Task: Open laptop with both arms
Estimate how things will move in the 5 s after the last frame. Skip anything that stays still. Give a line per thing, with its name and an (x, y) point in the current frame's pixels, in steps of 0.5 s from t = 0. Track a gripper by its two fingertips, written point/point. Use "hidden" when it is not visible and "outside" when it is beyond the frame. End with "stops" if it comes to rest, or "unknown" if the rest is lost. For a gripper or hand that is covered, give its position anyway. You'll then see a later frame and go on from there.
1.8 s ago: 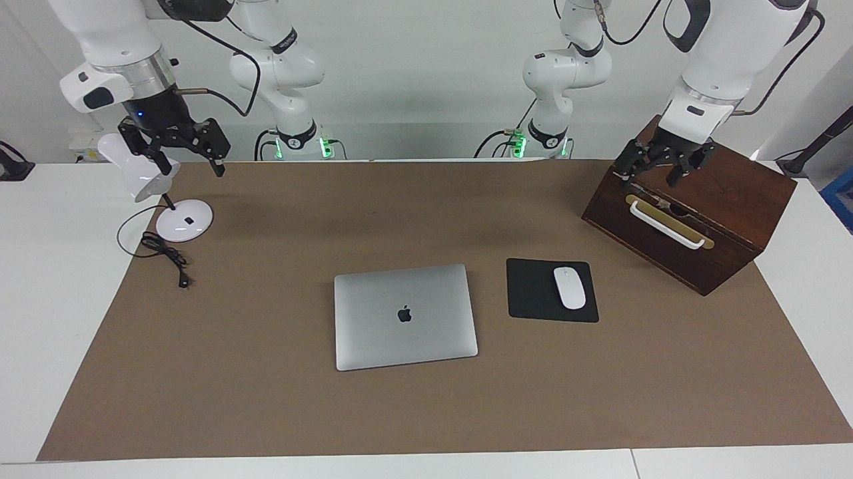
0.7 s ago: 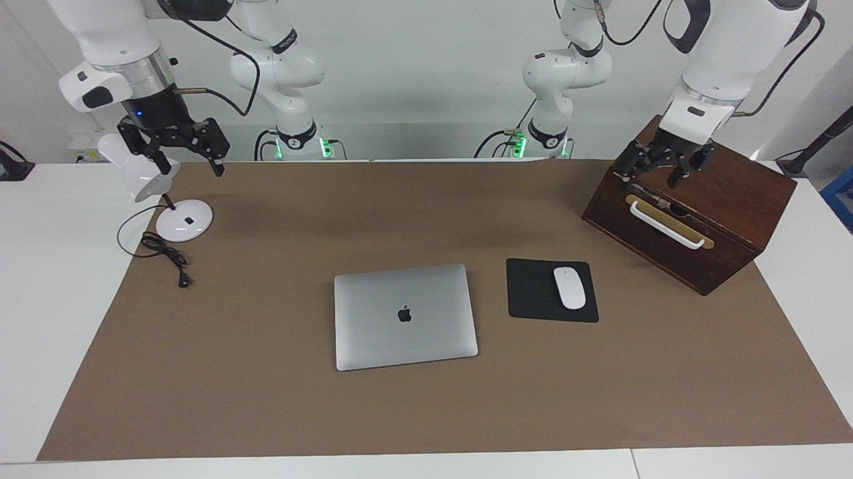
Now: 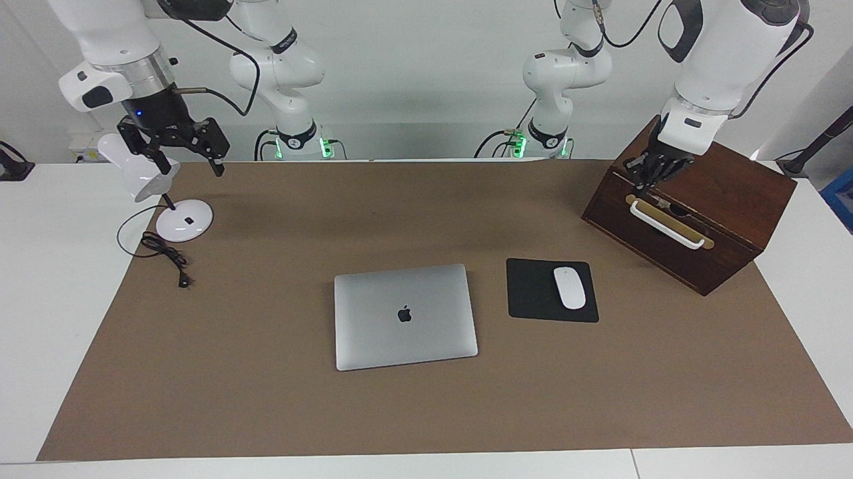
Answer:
robot's left gripper: (638, 192)/(639, 192) (613, 201)/(613, 200) (586, 210)/(586, 210) (562, 228)/(562, 228) (548, 237)/(548, 237) (537, 249)/(537, 249) (510, 264)/(510, 264) (486, 273)/(486, 273) (471, 276)/(471, 276) (464, 276)/(464, 276) (460, 278)/(460, 278)
robot's right gripper: (169, 171)/(219, 173) (169, 171)/(218, 173) (169, 171)/(219, 172) (195, 171)/(246, 169) (241, 177)/(292, 167) (270, 198)/(312, 183) (308, 209)/(339, 194) (331, 222)/(353, 205) (350, 245)/(367, 225) (360, 260)/(375, 239) (381, 269)/(389, 247)

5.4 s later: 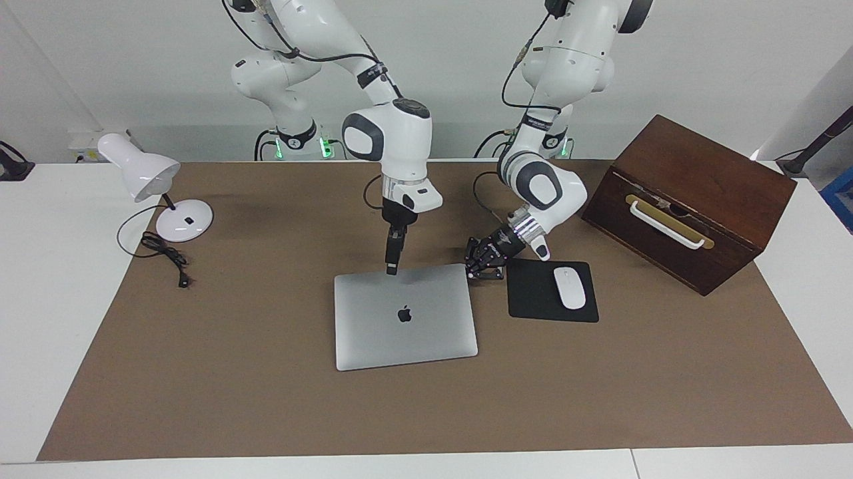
robot's right gripper: (392, 274)/(398, 252) (398, 284)/(402, 261) (401, 285)/(405, 262) (397, 290)/(402, 268) (396, 292)/(402, 270) (396, 295)/(401, 274) (399, 297)/(404, 275) (399, 298)/(404, 276) (395, 301)/(402, 280) stops

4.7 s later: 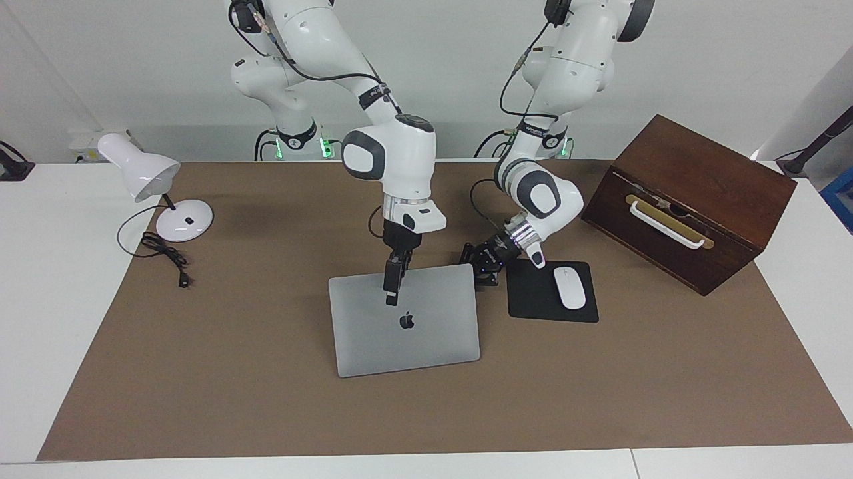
robot's right gripper: (392, 304)/(401, 282) (392, 306)/(401, 286) (392, 309)/(401, 289) (391, 311)/(400, 291) (390, 315)/(399, 294) (381, 325)/(393, 304) (381, 329)/(393, 310) (382, 332)/(394, 313) (381, 336)/(395, 315) (381, 340)/(394, 319) (380, 344)/(394, 323)

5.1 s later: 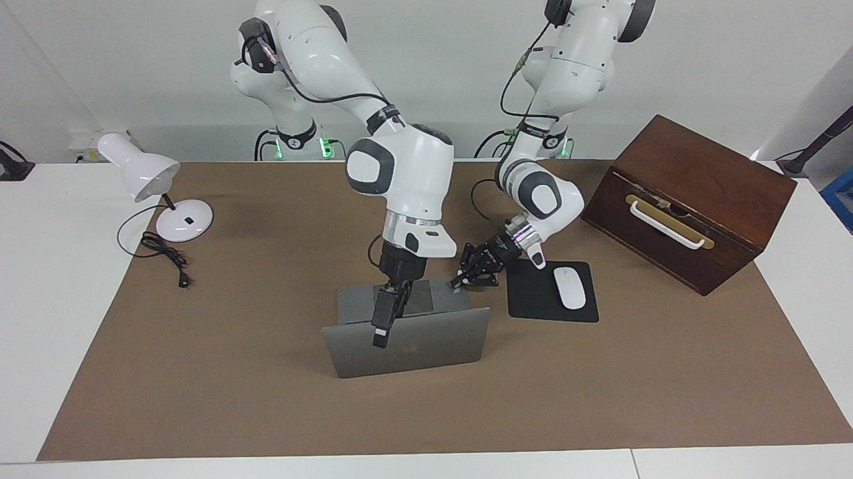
robot's left gripper: (455, 288)/(455, 287) (455, 288)/(455, 288) (456, 288)/(456, 288) (456, 288)/(456, 288) (473, 300)/(473, 299) (479, 304)/(479, 303) (481, 299)/(481, 299) (505, 298)/(505, 298) (535, 297)/(535, 297) (571, 295)/(571, 295) (603, 281)/(603, 281)
robot's right gripper: (380, 345)/(394, 324) (379, 346)/(392, 326) (353, 334)/(377, 313) (331, 303)/(362, 284) (295, 276)/(335, 257) (248, 242)/(299, 226) (224, 207)/(281, 200) (203, 183)/(261, 183) (192, 176)/(248, 178) (183, 171)/(238, 172) (168, 164)/(221, 167)

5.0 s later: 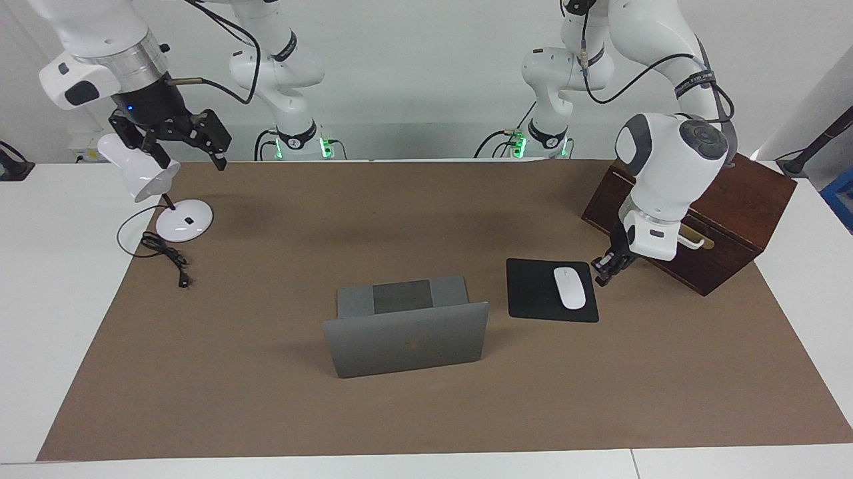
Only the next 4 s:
robot's left gripper: (603, 281)/(603, 281) (620, 248)/(620, 248) (626, 211)/(627, 211) (621, 198)/(623, 198) (618, 203)/(643, 197) (616, 202)/(654, 195) (628, 191)/(671, 187) stops
robot's right gripper: (168, 164)/(221, 167) (165, 147)/(218, 149) (165, 121)/(218, 122) (176, 142)/(226, 143) (183, 159)/(231, 160) (185, 161)/(233, 163) (186, 166)/(234, 167) stops

